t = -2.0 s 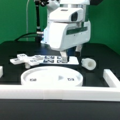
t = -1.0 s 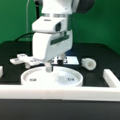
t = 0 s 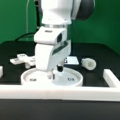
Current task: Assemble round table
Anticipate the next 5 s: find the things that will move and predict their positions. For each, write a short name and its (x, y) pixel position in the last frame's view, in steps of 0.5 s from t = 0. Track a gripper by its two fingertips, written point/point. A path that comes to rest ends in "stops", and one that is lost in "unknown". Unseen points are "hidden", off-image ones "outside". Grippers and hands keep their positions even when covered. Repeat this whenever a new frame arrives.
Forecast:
white round tabletop: (52, 78) (52, 78) (53, 77) (68, 78) (77, 78) stops
gripper: (51, 80)/(59, 72) (53, 78)/(57, 74) (53, 78)/(57, 74) (70, 78)/(74, 74) (79, 79)/(82, 74) (77, 80)/(82, 73) (77, 63)/(87, 59) (91, 57)/(103, 54) (89, 58)/(101, 56) (83, 59)/(97, 57) (82, 56)/(97, 56)

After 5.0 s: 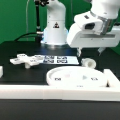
white cylindrical table leg: (89, 64) (89, 64) (89, 64) (89, 64) (89, 64) (90, 60) (91, 51) (90, 53) (90, 49) (89, 49) (83, 48)
gripper: (82, 56)/(97, 56) (81, 56)/(96, 55) (82, 58)/(97, 57) (82, 64)/(97, 63) (84, 65)/(93, 65) (85, 65)/(94, 64) (86, 52)/(96, 50) (87, 58)/(97, 56) (85, 48)/(96, 46) (84, 49)/(95, 47) (79, 47)/(89, 46)

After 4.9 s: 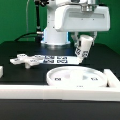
white cylindrical table leg: (84, 48) (78, 47) (79, 49) (80, 53) (80, 58) (80, 59) (79, 59) (74, 60) (71, 60) stops
gripper: (80, 46)/(90, 46) (73, 45)/(83, 45) (74, 46)/(84, 46) (77, 55)/(87, 54) (76, 57)/(86, 56) (75, 58)/(85, 58) (73, 58)/(85, 58) (70, 58)/(86, 57) (70, 50)/(86, 50) (71, 50)/(87, 50) (73, 50)/(90, 47)

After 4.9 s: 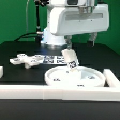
white cylindrical table leg: (71, 60) (71, 60) (71, 60) (71, 60) (71, 60) (71, 60) (72, 60) (74, 60) (76, 61) (77, 61) (78, 61)
gripper: (72, 49)/(89, 47) (67, 51)/(82, 48) (59, 53)/(74, 49) (59, 55)/(74, 51) (61, 57)/(75, 53) (64, 57)/(74, 54) (65, 58)/(75, 55) (67, 57)/(79, 55) (70, 57)/(83, 57) (72, 57)/(84, 58) (74, 56)/(83, 59)

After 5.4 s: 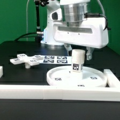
gripper: (73, 56)/(86, 59) (70, 57)/(88, 58) (68, 58)/(88, 56) (69, 59)/(87, 55) (72, 60)/(83, 55) (74, 61)/(78, 55) (83, 62)/(76, 57) (83, 63)/(73, 57) (79, 62)/(72, 58) (78, 62)/(73, 58) (73, 61)/(77, 58)

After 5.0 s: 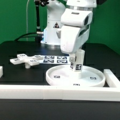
gripper: (73, 61)/(77, 58) (70, 61)/(78, 58) (71, 60)/(83, 59) (71, 59)/(84, 60) (74, 58)/(83, 60) (78, 58)/(83, 60) (77, 57)/(87, 61) (73, 58)/(89, 60) (71, 58)/(91, 57) (71, 59)/(89, 56) (73, 60)/(85, 56)

